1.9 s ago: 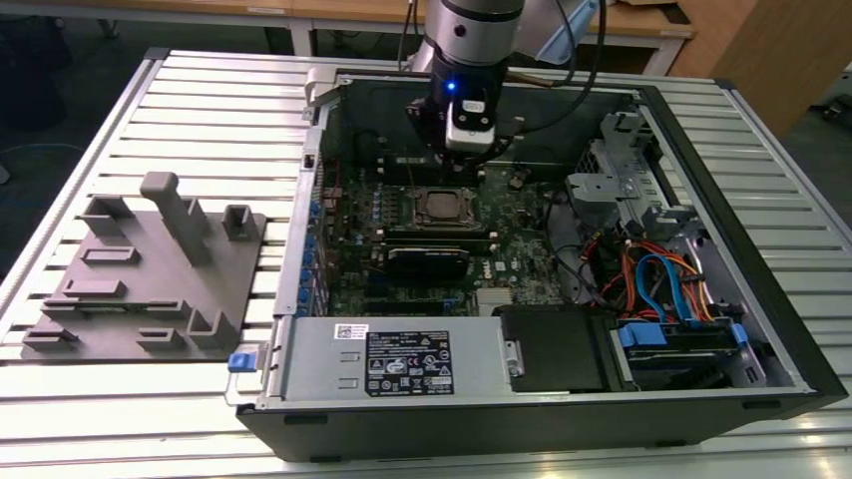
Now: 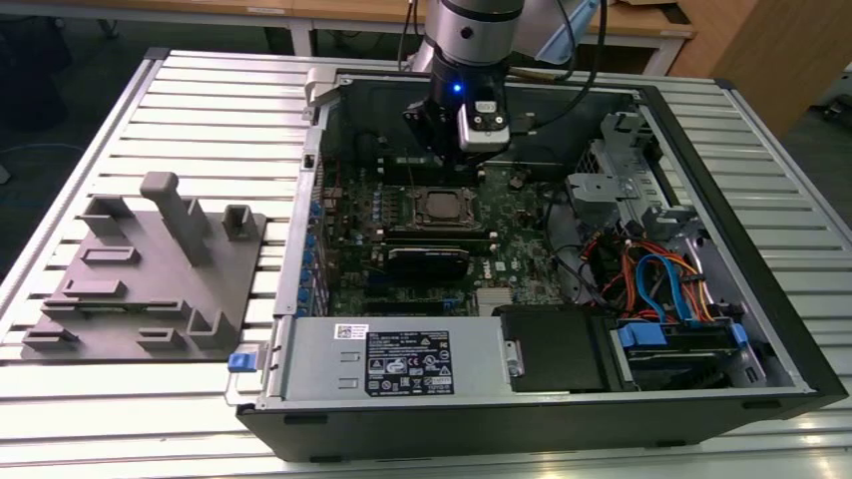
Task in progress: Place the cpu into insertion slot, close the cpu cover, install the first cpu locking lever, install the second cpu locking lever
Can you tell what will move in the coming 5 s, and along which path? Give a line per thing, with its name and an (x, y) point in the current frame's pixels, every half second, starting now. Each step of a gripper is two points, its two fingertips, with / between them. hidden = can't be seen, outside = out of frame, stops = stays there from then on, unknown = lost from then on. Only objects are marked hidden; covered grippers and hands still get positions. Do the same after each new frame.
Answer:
gripper: (447, 186)/(446, 186) (447, 186)/(446, 186) (447, 187)/(446, 187) (447, 187)/(446, 187) (447, 187)/(446, 187) (447, 187)/(447, 187) (447, 187)/(446, 187) (444, 187)/(444, 187) (437, 187)/(437, 187) (432, 187)/(432, 187) (430, 187)/(429, 187)

